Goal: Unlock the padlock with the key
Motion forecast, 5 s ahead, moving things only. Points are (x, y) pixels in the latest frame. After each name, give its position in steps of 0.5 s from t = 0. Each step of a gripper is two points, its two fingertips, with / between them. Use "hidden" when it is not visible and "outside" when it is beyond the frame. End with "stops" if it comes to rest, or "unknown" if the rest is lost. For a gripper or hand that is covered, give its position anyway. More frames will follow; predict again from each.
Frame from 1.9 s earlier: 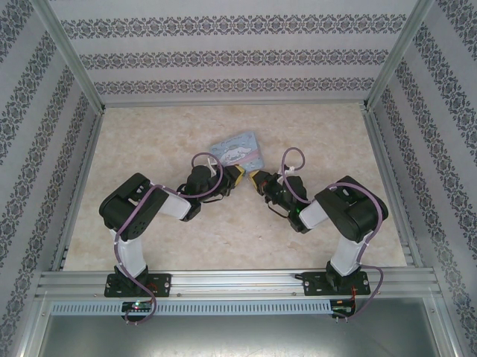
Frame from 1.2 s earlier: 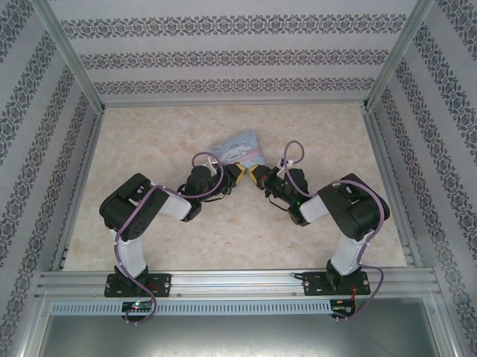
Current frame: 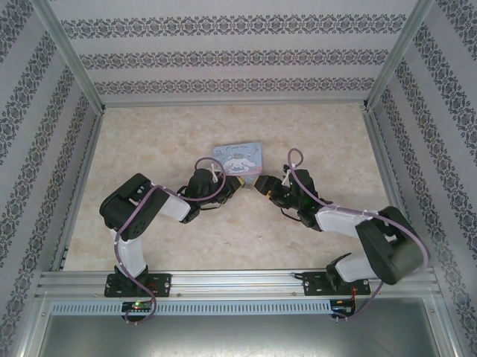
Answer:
small blue padlock: (248, 185) (243, 187) (241, 187) (241, 187) (240, 187) (241, 190) stops
small silver key: (255, 186) (249, 191) hidden hidden hidden (246, 196) (245, 200) stops
robot's left gripper: (241, 183)/(242, 183) (243, 185)/(244, 184) (244, 186)/(244, 186) (244, 186)/(244, 186) (243, 185)/(244, 185) (241, 191)/(242, 190) (232, 196)/(240, 191) (225, 190)/(238, 182) (212, 165)/(228, 157) (203, 165)/(221, 158) (204, 168)/(223, 161)
robot's right gripper: (255, 182)/(263, 189) (253, 195)/(263, 193) (250, 197)/(258, 193) (247, 192)/(253, 190) (248, 191)/(248, 191) (247, 193)/(262, 192) (242, 191)/(254, 195) (243, 179)/(255, 184) (244, 179)/(256, 184) (247, 186)/(258, 188) (240, 191)/(251, 193)

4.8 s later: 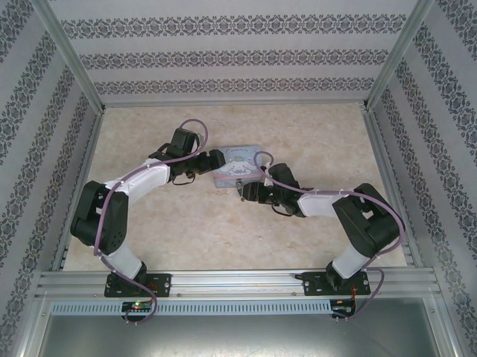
small blue padlock: (241, 190) (244, 191) (246, 192) (248, 192) (250, 191) (252, 186) (254, 178) (256, 174) (262, 168) (278, 167) (294, 185)
small silver key: (243, 199) (244, 200) (245, 200) (246, 200) (246, 199) (248, 195) (251, 186) (252, 183) (257, 176) (272, 173) (286, 189)
robot's left gripper: (204, 169)/(222, 162) (205, 169)/(223, 163) (205, 168)/(224, 161) (209, 172)/(230, 171) (211, 176)/(233, 178) (213, 175)/(234, 177) (217, 173)/(235, 174) (218, 173)/(236, 174) (219, 173)/(236, 174) (219, 172)/(237, 174) (211, 176)/(235, 178)
robot's right gripper: (244, 191)/(255, 193) (239, 191)/(246, 192) (245, 193)/(245, 193) (250, 193)/(250, 193) (251, 192)/(251, 192) (253, 190)/(253, 190) (256, 178)/(256, 178) (258, 176)/(259, 176) (263, 167)/(263, 167) (277, 166)/(277, 167) (297, 180)/(304, 191)

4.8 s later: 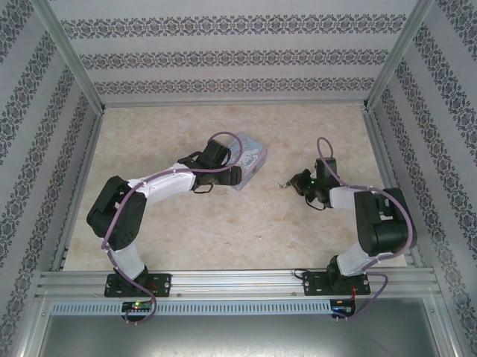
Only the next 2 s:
small blue padlock: (291, 182) (300, 189) stops
small silver key: (282, 186) (292, 193) stops
robot's left gripper: (215, 175)/(236, 176) (194, 159)/(221, 159) (146, 146)/(176, 145) (129, 164)/(157, 161) (140, 169)/(166, 169)
robot's right gripper: (291, 182)/(292, 183) (314, 166)/(325, 185) (344, 152)/(365, 170) (332, 165)/(358, 175) (314, 168)/(340, 171)

